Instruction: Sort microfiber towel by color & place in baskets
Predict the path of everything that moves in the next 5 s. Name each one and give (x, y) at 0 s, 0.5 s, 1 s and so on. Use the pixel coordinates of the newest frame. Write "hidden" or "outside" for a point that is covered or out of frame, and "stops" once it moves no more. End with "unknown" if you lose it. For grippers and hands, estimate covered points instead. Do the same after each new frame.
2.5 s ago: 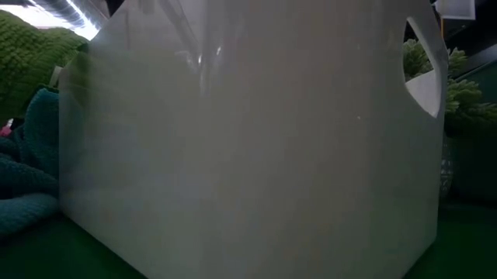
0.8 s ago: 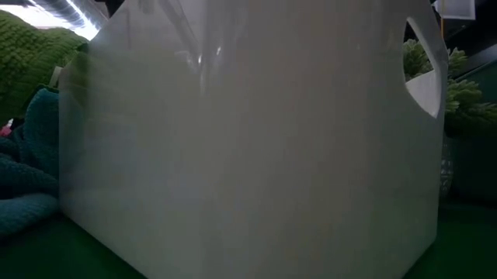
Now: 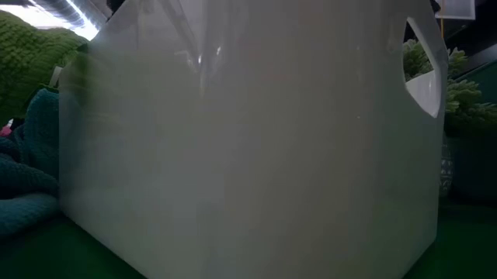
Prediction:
pale green towel: hidden hidden hidden hidden (453, 18) (449, 18) (483, 37) (475, 53) (478, 51) (483, 59) hidden

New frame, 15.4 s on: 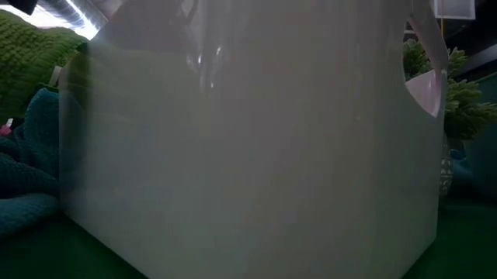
yellow towel: hidden hidden (28, 12) (41, 12) (44, 11) (54, 14) hidden hidden hidden hidden hidden

